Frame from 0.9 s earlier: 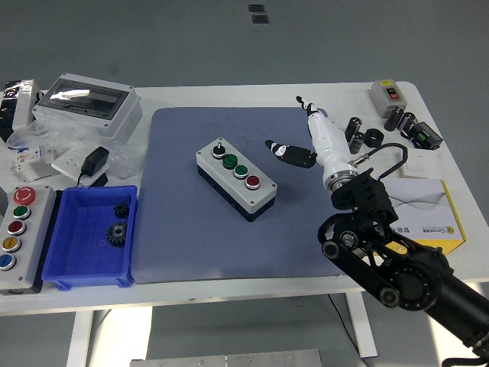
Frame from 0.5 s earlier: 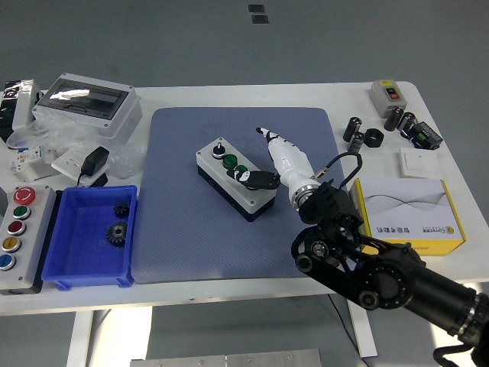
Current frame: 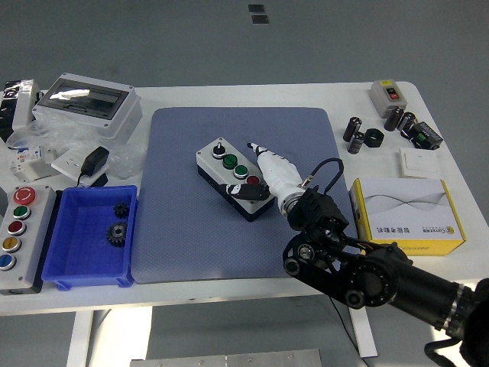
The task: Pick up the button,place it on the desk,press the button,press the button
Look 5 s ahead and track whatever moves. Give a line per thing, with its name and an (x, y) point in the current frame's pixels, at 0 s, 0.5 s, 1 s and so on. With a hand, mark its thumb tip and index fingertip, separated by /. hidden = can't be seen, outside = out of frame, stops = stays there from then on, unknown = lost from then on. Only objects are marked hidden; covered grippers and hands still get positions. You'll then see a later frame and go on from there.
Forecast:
grey four-button control box: (236, 179) (236, 179) (236, 179) (236, 179) (235, 179) (233, 180) (232, 170) (222, 172) (238, 207) (226, 215) (228, 211)
white and black robot hand: (220, 187)/(248, 144) (217, 194)/(244, 152) (218, 196)/(244, 152) (217, 202)/(244, 153) (220, 203)/(241, 152) (228, 203)/(239, 152) (228, 193)/(240, 141) (222, 200)/(222, 141) (247, 232)/(231, 176) (238, 239)/(215, 184) (238, 234)/(219, 181)

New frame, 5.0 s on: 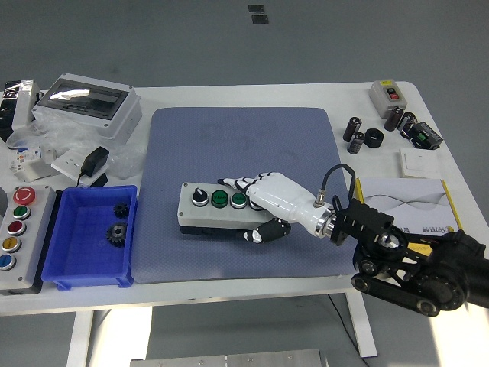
white and black robot hand: (238, 234)/(219, 181) (240, 231)/(220, 190) (247, 220)/(227, 189) (261, 204)/(240, 172) (274, 180)/(258, 141) (264, 204)/(248, 185) (254, 209)/(241, 197) (253, 205)/(240, 189) (247, 161)/(235, 141) (313, 109)/(323, 77) (325, 115)/(361, 68)

